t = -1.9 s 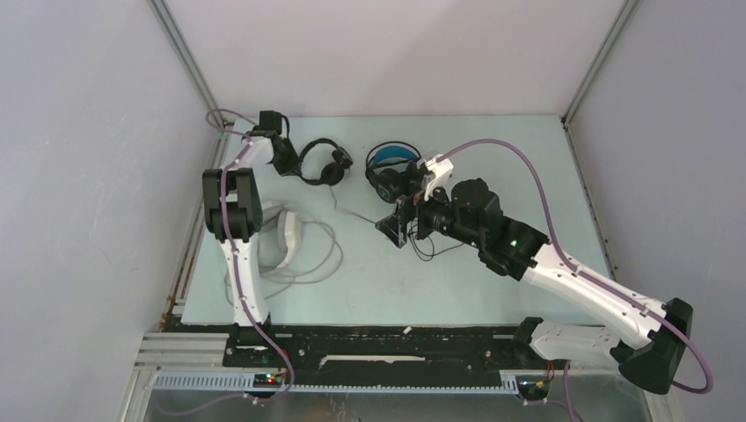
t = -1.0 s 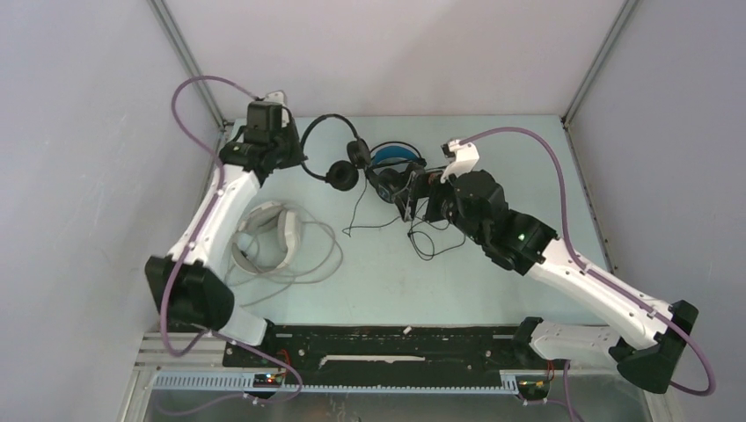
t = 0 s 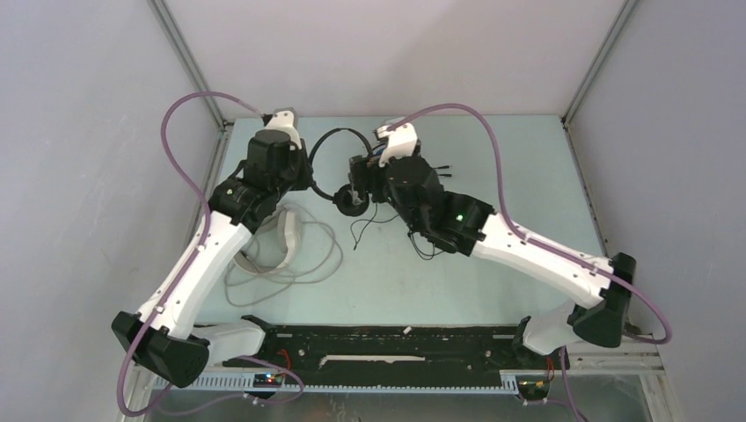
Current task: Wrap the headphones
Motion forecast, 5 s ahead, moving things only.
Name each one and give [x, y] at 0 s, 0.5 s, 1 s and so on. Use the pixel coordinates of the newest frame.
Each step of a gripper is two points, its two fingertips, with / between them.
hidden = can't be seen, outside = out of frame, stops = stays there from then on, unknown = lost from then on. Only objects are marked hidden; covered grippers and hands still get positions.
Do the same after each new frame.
black wired headphones: [343, 173] [343, 186] [348, 215] [352, 224] [359, 219] [356, 216] [357, 216] [356, 211] stops
robot's left gripper: [311, 169]/[311, 169] [312, 178]/[312, 178] [306, 185]/[325, 185] [305, 197]/[328, 201] [310, 198]/[331, 203] [315, 199]/[329, 202] [316, 196]/[332, 200] [314, 189]/[329, 192] [313, 188]/[324, 191] [315, 187]/[330, 191] [322, 194]/[322, 194]
robot's right gripper: [351, 174]/[387, 163] [370, 180]/[377, 177] [369, 209]/[375, 205] [375, 212]/[381, 209] [383, 210]/[390, 207] [380, 207]/[387, 204] [378, 207]/[385, 204] [379, 203]/[386, 202] [376, 201]/[383, 200] [374, 203]/[380, 201] [370, 204]/[378, 200]

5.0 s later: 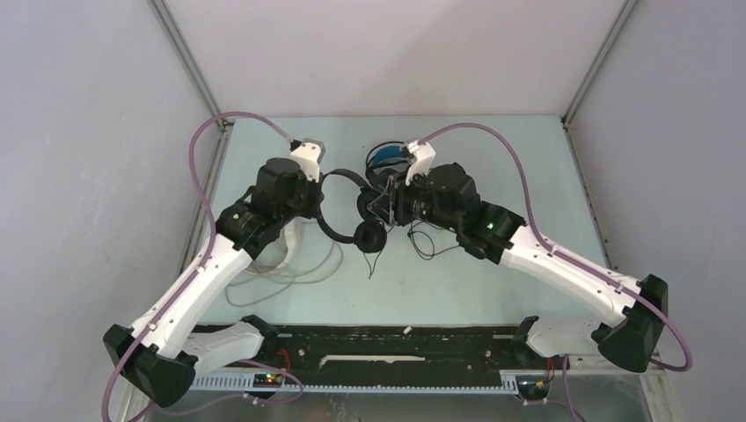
black wired headphones: [352, 211] [352, 218] [354, 209] [348, 192] [353, 188] [352, 193] [346, 197] [338, 200] [341, 209] [340, 218] [339, 224]
robot's left gripper: [321, 196]/[321, 196] [321, 209]/[321, 209] [322, 201]/[322, 201] [316, 188]/[316, 188] [331, 181]/[331, 181] [336, 180]/[336, 180] [335, 190]/[335, 190] [301, 195]/[301, 195] [308, 199]/[308, 199] [303, 205]/[303, 205] [303, 210]/[303, 210]
robot's right gripper: [370, 205]/[378, 201] [376, 211]/[383, 201] [396, 225]/[422, 192] [406, 234]/[430, 209] [393, 279]/[406, 247] [390, 269]/[407, 233] [368, 266]/[380, 234] [381, 210]/[408, 184] [361, 220]/[386, 194] [361, 208]/[367, 201] [362, 220]/[368, 201]

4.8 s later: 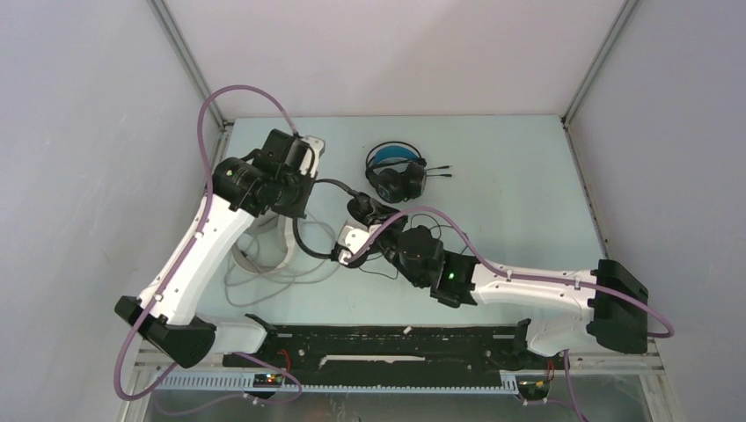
black wired headphones: [338, 223] [340, 226] [340, 222] [342, 219] [349, 212] [354, 208] [351, 210] [345, 202] [347, 191] [351, 191] [357, 201]
robot's left gripper: [301, 210]/[301, 210] [306, 211]/[306, 211] [303, 209]/[303, 209] [308, 205]/[308, 205] [319, 192]/[319, 192] [324, 193]/[324, 193] [316, 200]/[316, 200] [310, 194]/[310, 194] [313, 180]/[313, 180] [319, 182]/[319, 182] [327, 183]/[327, 183]
robot's right gripper: [365, 209]/[369, 201] [363, 253]/[368, 222] [347, 282]/[341, 253] [349, 254]/[348, 247] [351, 251]/[353, 243] [356, 258]/[361, 238] [377, 278]/[383, 243] [382, 269]/[396, 238] [376, 271]/[388, 236] [371, 262]/[382, 231] [374, 248]/[376, 242]

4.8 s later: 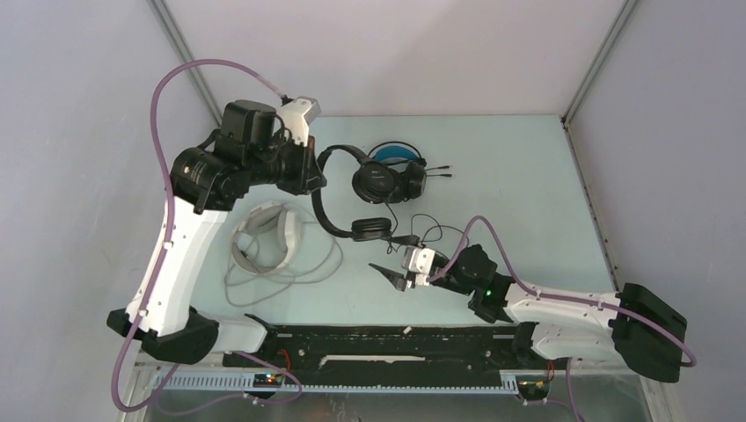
black wired headphones: [354, 192] [364, 219] [373, 246] [376, 266] [370, 268] [366, 259] [366, 261] [373, 265] [376, 264] [368, 250] [357, 232]
robot's left gripper: [325, 181]/[325, 181] [341, 199]/[341, 199] [365, 218]/[365, 218] [365, 233]/[365, 233] [350, 233]/[350, 233] [346, 224]/[346, 224] [345, 226]/[345, 226] [353, 231]/[353, 231] [359, 230]/[359, 230] [348, 222]/[348, 222] [328, 205]/[328, 205]
robot's right gripper: [369, 261]/[377, 237] [385, 233]/[385, 233] [392, 228]/[392, 228] [396, 222]/[396, 222] [400, 220]/[400, 220] [399, 238]/[399, 238] [412, 246]/[412, 246] [424, 248]/[424, 248] [406, 240]/[406, 240] [373, 244]/[374, 243] [404, 255]/[413, 225]

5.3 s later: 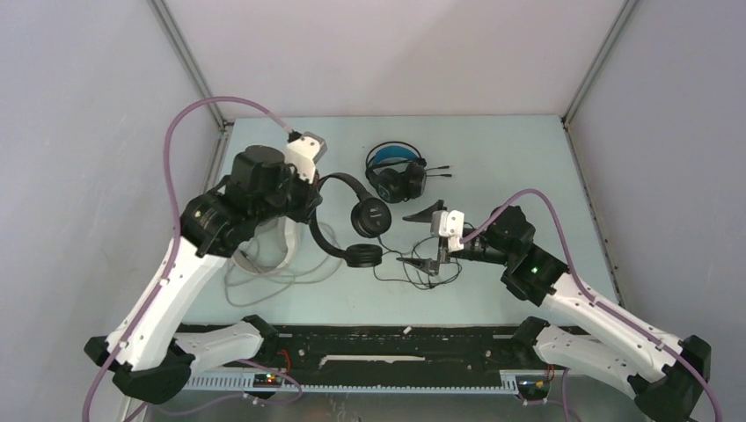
black wired headphones: [350, 220] [350, 219] [351, 218] [342, 209] [335, 219] [333, 217] [338, 199] [338, 180] [339, 183] [346, 219] [355, 259]
robot's left gripper: [320, 199]/[320, 199] [326, 197]/[326, 197] [329, 193]/[329, 193] [317, 174]/[317, 174] [317, 176]/[317, 176] [313, 179]/[313, 179] [315, 171]/[315, 171] [310, 161]/[310, 161] [312, 164]/[312, 164] [327, 197]/[327, 197] [343, 232]/[343, 232]
robot's right gripper: [396, 256]/[402, 220] [382, 260]/[384, 231] [358, 273]/[360, 240] [350, 272]/[354, 243] [356, 265]/[356, 265] [369, 257]/[371, 247] [372, 279]/[373, 264] [380, 291]/[380, 265] [388, 269]/[388, 269] [406, 230]/[406, 230] [402, 218]/[402, 218]

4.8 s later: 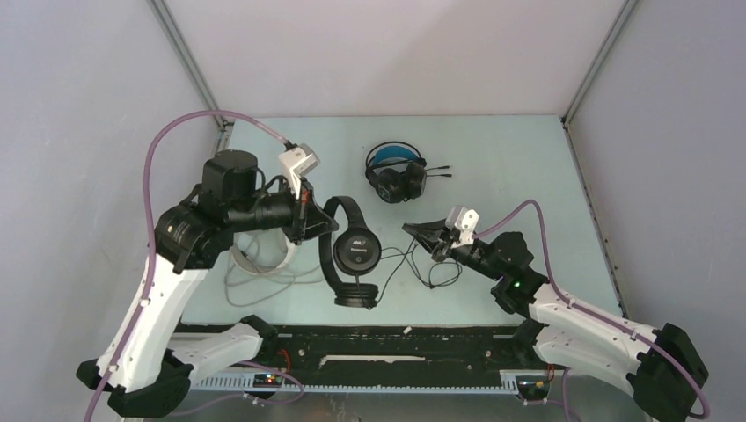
black wired headphones: [351, 252] [364, 275] [360, 292] [357, 271] [355, 244] [353, 216] [351, 191] [344, 183] [344, 179] [345, 178] [349, 176]
robot's left gripper: [338, 225]/[338, 225] [355, 245]/[355, 245] [354, 261]/[354, 261] [335, 241]/[335, 241] [325, 228]/[325, 228] [323, 211]/[323, 211] [316, 185]/[316, 185] stops
robot's right gripper: [403, 224]/[403, 224] [399, 204]/[399, 204] [390, 205]/[390, 205] [378, 218]/[378, 218] [372, 242]/[372, 242] [353, 252]/[353, 252] [349, 250]/[349, 250] [345, 249]/[345, 249] [335, 231]/[335, 231] [342, 236]/[343, 236] [355, 242]/[357, 239]

